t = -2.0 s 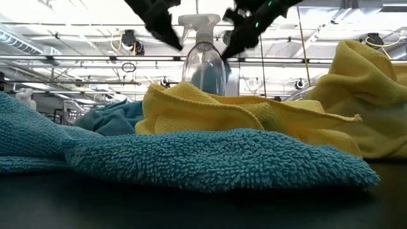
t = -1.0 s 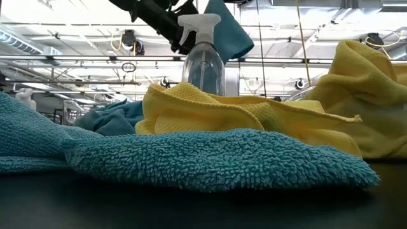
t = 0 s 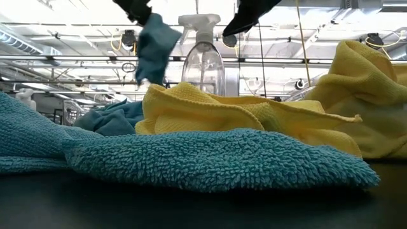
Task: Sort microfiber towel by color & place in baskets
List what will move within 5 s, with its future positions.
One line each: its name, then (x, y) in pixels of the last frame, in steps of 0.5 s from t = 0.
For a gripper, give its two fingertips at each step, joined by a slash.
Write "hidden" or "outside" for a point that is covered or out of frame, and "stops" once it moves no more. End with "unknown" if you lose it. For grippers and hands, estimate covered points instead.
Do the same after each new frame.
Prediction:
teal microfiber towel: (155, 50) (131, 72) (117, 95) (112, 110) (111, 110) (109, 104) (111, 100) stops
robot's left gripper: (163, 34)/(163, 34) (135, 51)/(135, 51) (128, 92)/(128, 92) (124, 132)/(124, 132) (124, 133)/(124, 134) (123, 112)/(126, 113) (114, 103)/(116, 104) (125, 81)/(126, 76) (130, 73)/(131, 66) (131, 61)/(132, 54) (130, 51)/(130, 42)
robot's right gripper: (225, 32)/(224, 35) (230, 38)/(228, 42) (238, 42)/(235, 47) (239, 42)/(236, 47) (236, 50)/(233, 55) (219, 79)/(220, 82) (215, 127)/(219, 129) (218, 131)/(223, 134) (221, 147)/(226, 148) (226, 148)/(226, 148) (219, 95)/(219, 95)

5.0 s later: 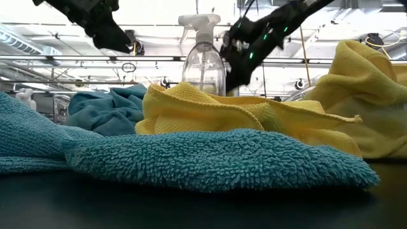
yellow microfiber towel: (224, 113) (249, 83) (275, 53) (301, 38) (329, 45) (357, 52) (372, 59) (370, 71) (369, 84) (371, 86) (372, 87)
robot's left gripper: (130, 51)/(130, 42) (138, 41)/(135, 30) (143, 32)/(136, 18) (149, 35)/(143, 21) (156, 33)/(150, 18) (161, 43)/(156, 29) (163, 45)/(158, 32) (165, 42)/(160, 29) (165, 43)/(159, 30) (164, 44)/(158, 32) (163, 46)/(157, 33)
robot's right gripper: (219, 95)/(219, 95) (231, 29)/(231, 29) outside outside outside (381, 24)/(381, 24) (364, 56)/(364, 56) (349, 92)/(349, 92) (353, 135)/(352, 135) (347, 121)/(342, 125) (323, 51)/(316, 64)

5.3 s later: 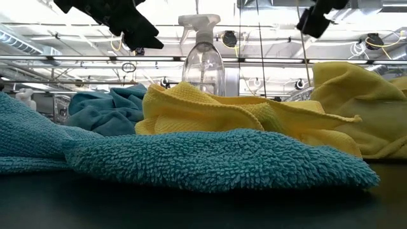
teal microfiber towel: (111, 100) (111, 100) (111, 100) (111, 100) (111, 100) (111, 100) (111, 100) (111, 100) (111, 100) (111, 102) (112, 112)
teal microfiber towel: (32, 139) (32, 139) (32, 139) (32, 139) (35, 139) (40, 140) (46, 129) (64, 95) (98, 61) (114, 67) (116, 96)
robot's left gripper: (163, 46)/(157, 33) (158, 43)/(152, 30) (127, 30)/(114, 12) (78, 43)/(46, 12) (18, 107)/outside outside outside (63, 81)/(61, 81) (109, 52)/(108, 52) (124, 58)/(124, 58) (130, 102)/(130, 102)
robot's right gripper: (314, 18)/(304, 34) outside/(297, 1) outside outside outside outside outside outside outside outside outside

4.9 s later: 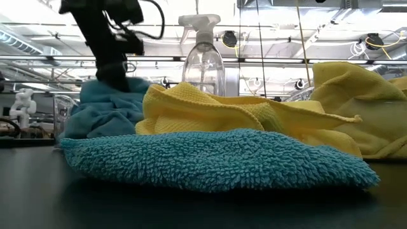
teal microfiber towel: (112, 109) (112, 121) (112, 120) (113, 117) stops
teal microfiber towel: (116, 93) (116, 111) (117, 110) (120, 105) (121, 102) stops
yellow microfiber towel: (242, 122) (242, 122) (242, 122) (242, 122) (242, 122) (242, 122) (242, 122) (242, 122) (242, 122) (242, 88) (243, 54)
robot's left gripper: (129, 92)/(129, 93) (131, 128)/(131, 128) (131, 132)/(131, 133) (130, 119)/(130, 119) (129, 89)/(129, 85) (126, 61)/(122, 48) (124, 56)/(119, 42) stops
robot's right gripper: outside outside outside outside outside outside outside/(287, 7) (274, 69)/(246, 80) (260, 114)/(244, 114) (250, 107)/(250, 107) outside

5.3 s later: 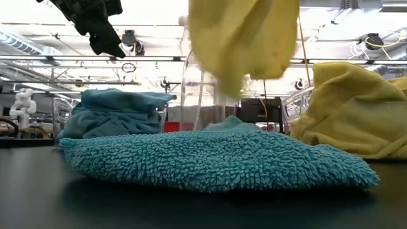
yellow microfiber towel: (243, 33) (267, 35) (300, 30) (325, 28) (360, 28) (374, 42) (374, 69) (372, 85) (370, 96) (368, 96) (368, 81)
robot's right gripper: outside outside outside outside outside (359, 10)/(359, 10) (366, 68)/(366, 68) (360, 95)/(360, 95) (363, 133)/(363, 133) (366, 143)/(365, 143) (355, 89)/(345, 97)

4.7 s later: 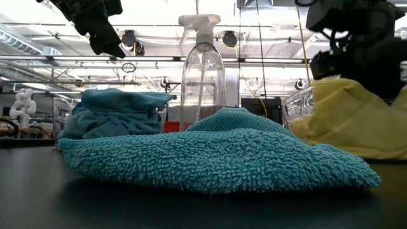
yellow microfiber towel: (368, 97) (368, 70) (369, 76) stops
fluffy teal microfiber towel: (219, 158) (219, 158) (219, 158) (219, 158) (219, 158) (219, 158) (226, 158) (230, 157) (179, 145) (130, 105) (129, 75)
robot's left gripper: (124, 56)/(120, 43) (125, 56)/(120, 42) (130, 53)/(125, 39) (134, 50)/(115, 27) (154, 61)/(125, 40) (197, 94)/(175, 87) (230, 153)/(219, 168) (223, 181)/(221, 184) (198, 132)/(197, 132) (143, 68)/(142, 67) (133, 41)/(132, 42)
robot's right gripper: (367, 131)/(363, 132) (343, 52)/(331, 66) outside/(322, 11) outside/(319, 1) outside outside outside outside stops

